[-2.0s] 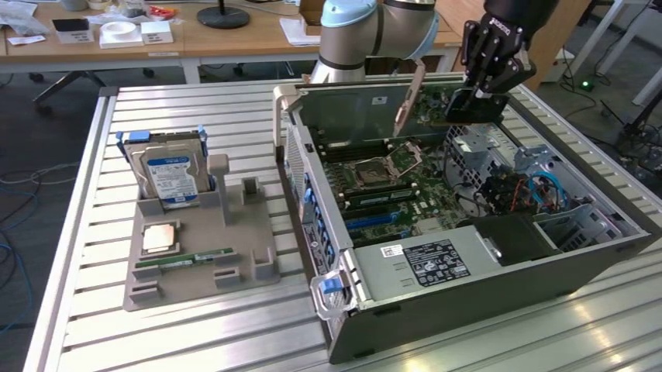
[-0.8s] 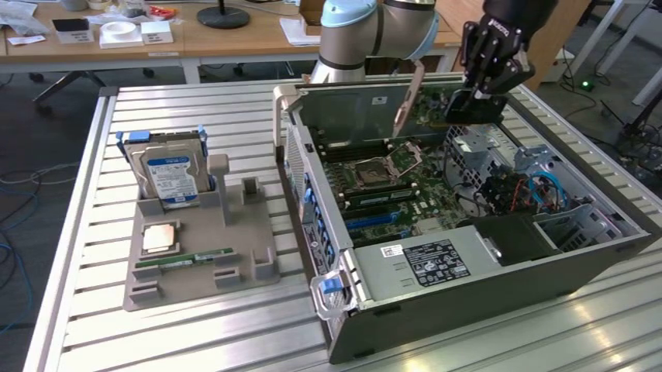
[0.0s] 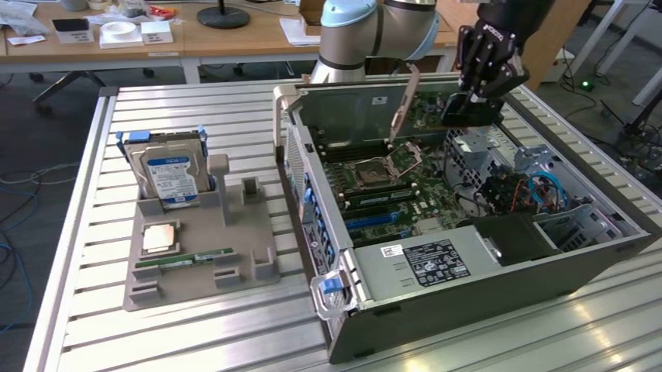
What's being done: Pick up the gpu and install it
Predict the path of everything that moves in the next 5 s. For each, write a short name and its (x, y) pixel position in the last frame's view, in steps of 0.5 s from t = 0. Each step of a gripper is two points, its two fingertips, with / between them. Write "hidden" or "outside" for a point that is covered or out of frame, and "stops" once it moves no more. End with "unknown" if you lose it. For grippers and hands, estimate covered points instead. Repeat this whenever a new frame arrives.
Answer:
graphics card: (447, 110) (444, 111) (442, 113) (439, 115) (438, 116) (437, 117) (435, 119) (434, 122) (432, 125) stops
gripper: (460, 106)/(465, 113) (456, 108)/(461, 115) (453, 110)/(458, 117) (449, 111)/(454, 119) (449, 112)/(454, 119) (448, 113)/(453, 120) (447, 115)/(452, 122) (446, 118)/(450, 126) (443, 121)/(448, 129) stops

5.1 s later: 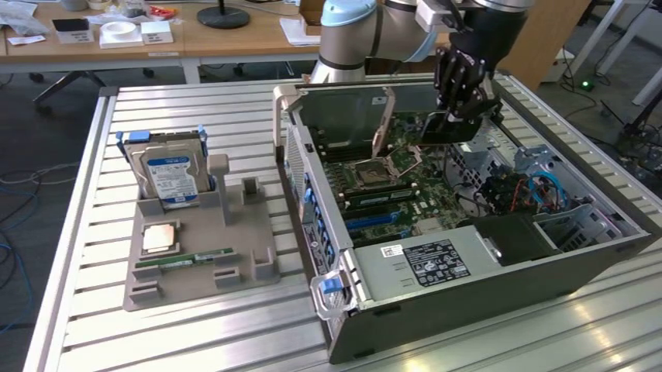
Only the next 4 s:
graphics card: (428, 129) (425, 131) (422, 133) (421, 134) (419, 135) (417, 136) (416, 138) (413, 141) (412, 143)
gripper: (440, 124)/(444, 131) (436, 126)/(440, 134) (433, 128)/(438, 135) (432, 129)/(436, 136) (430, 130)/(434, 137) (428, 131)/(432, 138) (427, 133)/(431, 140) (424, 136)/(428, 144) (423, 139)/(427, 146)

